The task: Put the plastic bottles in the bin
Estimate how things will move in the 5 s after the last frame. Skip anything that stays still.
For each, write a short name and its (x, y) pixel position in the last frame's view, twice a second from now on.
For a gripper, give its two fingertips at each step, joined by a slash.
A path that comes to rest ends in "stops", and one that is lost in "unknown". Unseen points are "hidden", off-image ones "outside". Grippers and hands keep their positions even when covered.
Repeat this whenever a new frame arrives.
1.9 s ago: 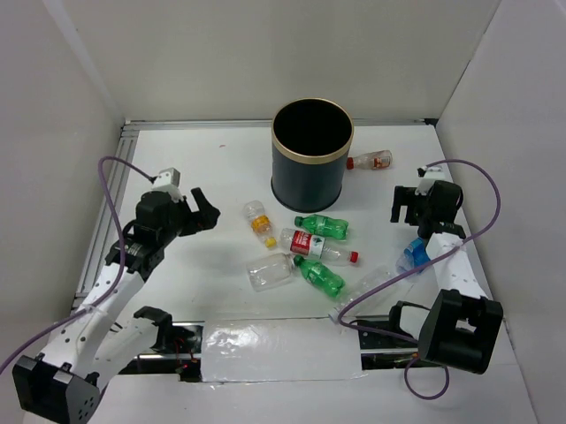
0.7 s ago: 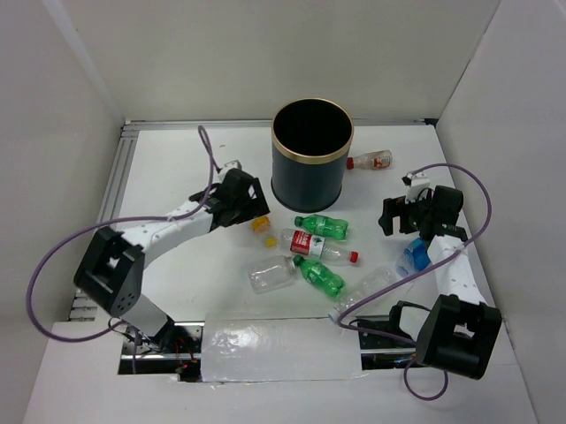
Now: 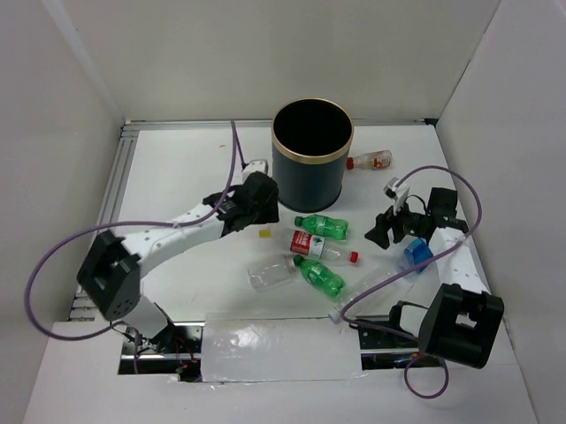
small bottle with orange label and yellow cap: (262, 215) (301, 133) hidden hidden hidden hidden hidden hidden hidden hidden hidden
large clear bottle with red label: (317, 246) (317, 246) (317, 246) (316, 246) (325, 200) (320, 118) (315, 134) hidden hidden hidden hidden
wide clear plastic jar: (271, 272) (271, 272) (271, 272) (271, 272) (271, 272) (273, 279) (274, 276) (301, 201) (329, 102) hidden (299, 143)
robot's left gripper: (256, 213)/(276, 212) (297, 101)/(321, 100) (285, 123)/(316, 125) (246, 208)/(275, 225) (258, 259)/(280, 281) (266, 263)/(284, 286) (266, 256)/(283, 275) (290, 199)/(313, 219) (315, 97)/(343, 103) (293, 132)/(323, 141) (251, 215)/(280, 217)
robot's right gripper: (364, 235)/(378, 220) (337, 251)/(342, 228) (320, 253)/(325, 230) (316, 257)/(320, 241) (327, 216)/(329, 198) (316, 132)/(321, 113) (297, 131)/(306, 105) (391, 158)/(391, 158) (375, 262)/(375, 234) (364, 293)/(353, 267) (366, 303)/(352, 281)

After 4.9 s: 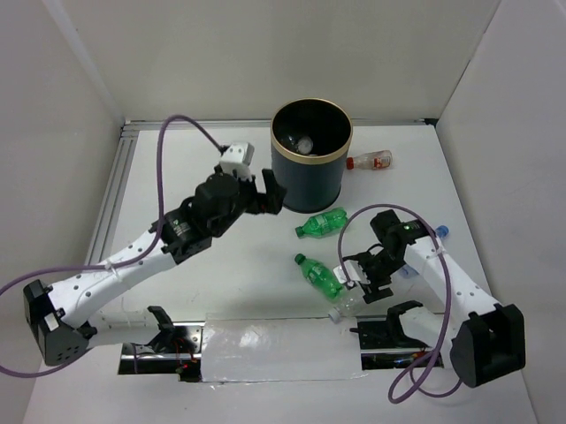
long clear bottle with white cap: (363, 293) (363, 293) (359, 286) (345, 241) (325, 165) (308, 130) stops
green bottle: (319, 276) (319, 276) (317, 274) (311, 265) (308, 259) (308, 259) (308, 264) (327, 211) (309, 146) (296, 133) (291, 132)
robot's left gripper: (256, 185)/(286, 189) (248, 231)/(276, 229) (252, 236)/(278, 235) (263, 246)/(290, 245) (275, 253)/(301, 246) (289, 264)/(313, 256) (311, 261)/(320, 258) (320, 231)/(338, 236) (297, 116)/(317, 114) (277, 135)/(307, 134) (244, 198)/(274, 202)
robot's right gripper: (366, 300)/(352, 277) (367, 306)/(351, 286) (358, 305)/(351, 295) (339, 252)/(334, 239) (316, 155)/(317, 138) (302, 138)/(308, 104) (377, 147)/(390, 139) (387, 185)/(402, 165) (386, 183)/(397, 160) (382, 175)/(389, 150) (368, 164)/(370, 139)

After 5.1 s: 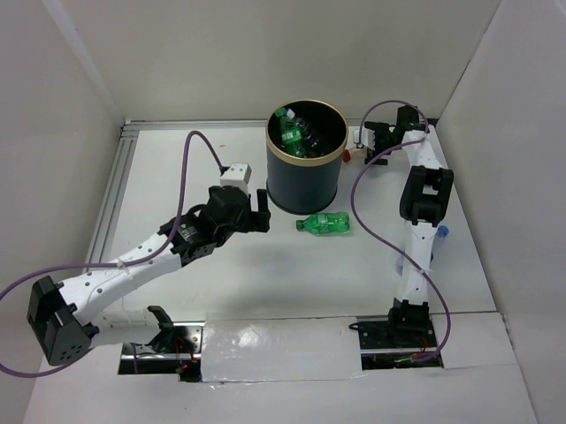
green bottle: (325, 223) (325, 223) (325, 223) (325, 223) (325, 223) (326, 223) (337, 211) (355, 210) (359, 212) (363, 212) (357, 134)
small clear bottle with red cap: (365, 153) (364, 172) (402, 121) (330, 127) (315, 139) stops
robot's left gripper: (239, 210)/(269, 213) (249, 220)/(278, 223) (276, 243)/(299, 234) (298, 245)/(315, 226) (319, 237)/(329, 215) (319, 232)/(325, 217) (307, 240)/(307, 240) (309, 227)/(311, 226) (289, 231)/(317, 233) (263, 244)/(290, 248) (282, 253)/(297, 258)
robot's right gripper: (368, 161)/(368, 137) (371, 182)/(367, 169) (403, 135)/(410, 117) (309, 128)/(313, 100) (367, 148)/(380, 120) (391, 202)/(406, 179) (395, 211)/(412, 192) (392, 213)/(408, 204) (365, 201)/(383, 206) (348, 205)/(361, 207) (377, 118)/(391, 110)

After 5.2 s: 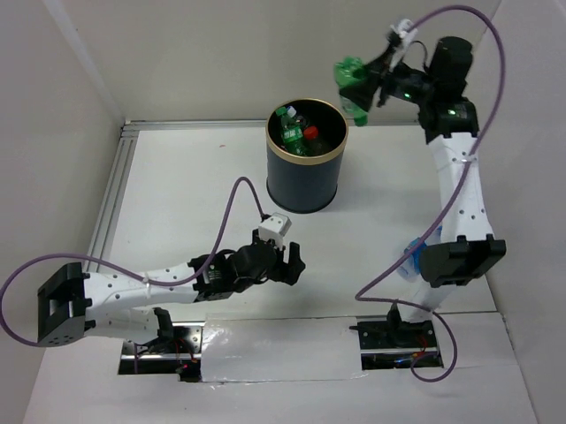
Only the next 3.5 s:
green bottle: (352, 89) (297, 127) (293, 128) stops
clear bottle with blue label and cap: (420, 254) (420, 254) (420, 254) (420, 254) (419, 243) (398, 138) (317, 121) (309, 139)
robot's left gripper: (282, 254)/(305, 264) (326, 235)/(348, 250) (340, 241)/(357, 254) (334, 248)/(351, 261) (316, 256)/(334, 269) (298, 243)/(317, 255) (262, 249)/(282, 258) (254, 242)/(281, 252)
robot's right gripper: (340, 90)/(352, 74) (316, 115)/(333, 101) (413, 196)/(421, 197) (427, 233)/(456, 244) (420, 245)/(423, 246) (396, 124)/(401, 119) (298, 112)/(307, 98) (341, 95)/(370, 79)

